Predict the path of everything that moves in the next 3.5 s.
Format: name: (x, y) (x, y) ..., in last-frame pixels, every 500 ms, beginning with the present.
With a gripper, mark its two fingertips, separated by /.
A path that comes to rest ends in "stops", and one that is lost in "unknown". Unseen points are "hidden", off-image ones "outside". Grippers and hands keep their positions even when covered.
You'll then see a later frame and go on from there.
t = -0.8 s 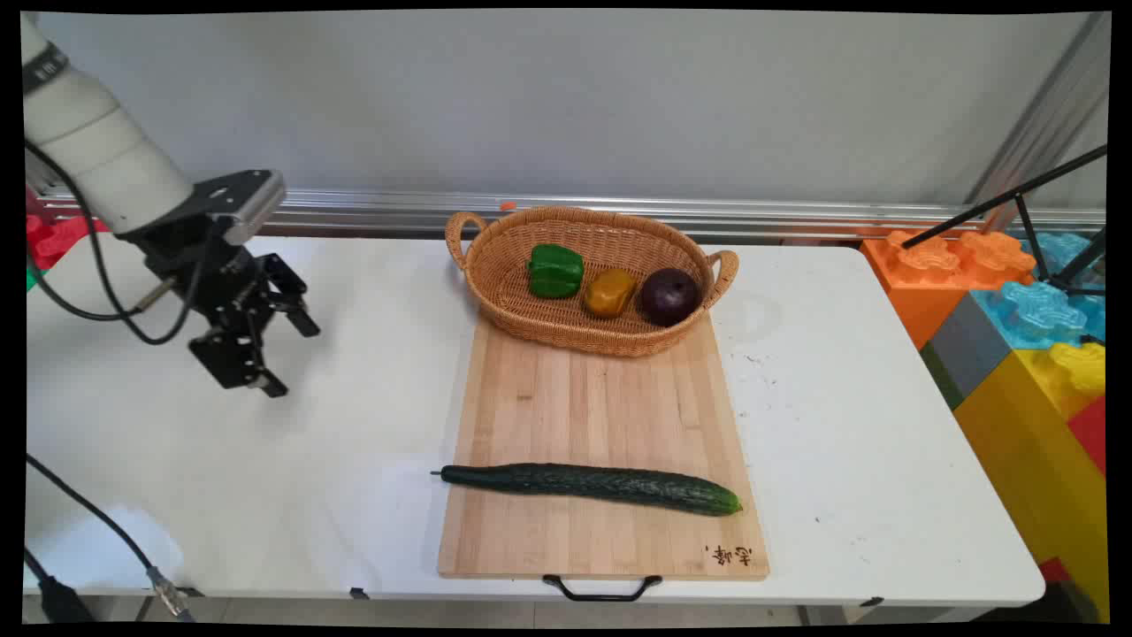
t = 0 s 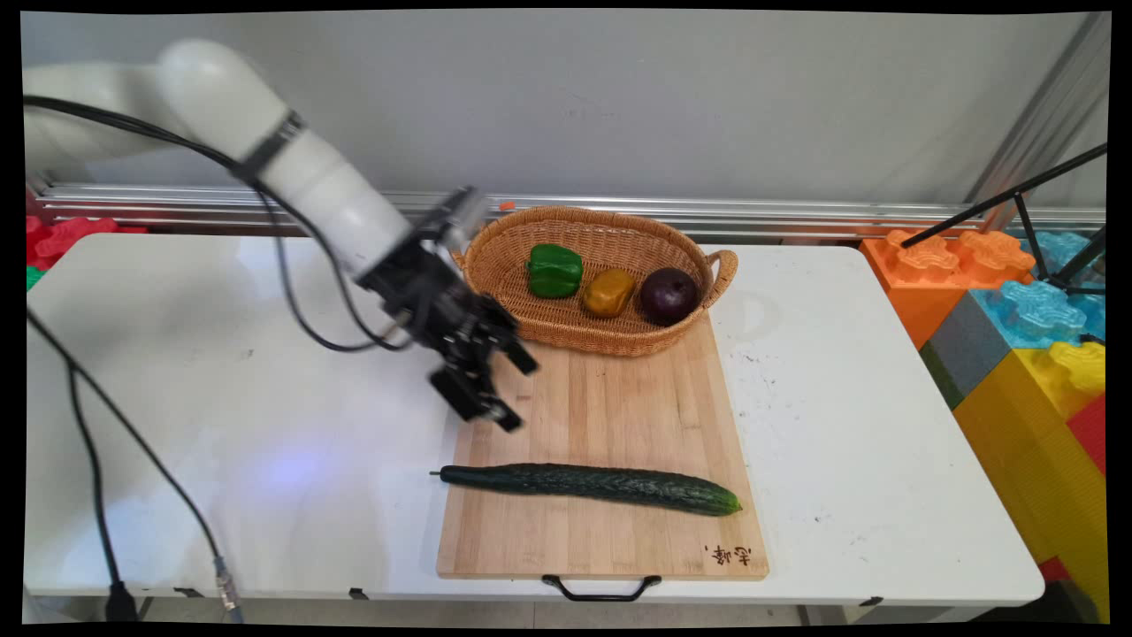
dark green cucumber: (594, 485) (594, 485) (595, 484) (598, 477) (598, 444) (595, 372) (592, 299) (589, 232)
black robot gripper: (515, 426)/(532, 368) (556, 473)/(572, 414) (591, 506)/(605, 453) (608, 494)/(615, 461) (608, 462)/(615, 430) (607, 388)/(612, 358) (605, 315)/(608, 286) (603, 246)/(605, 219)

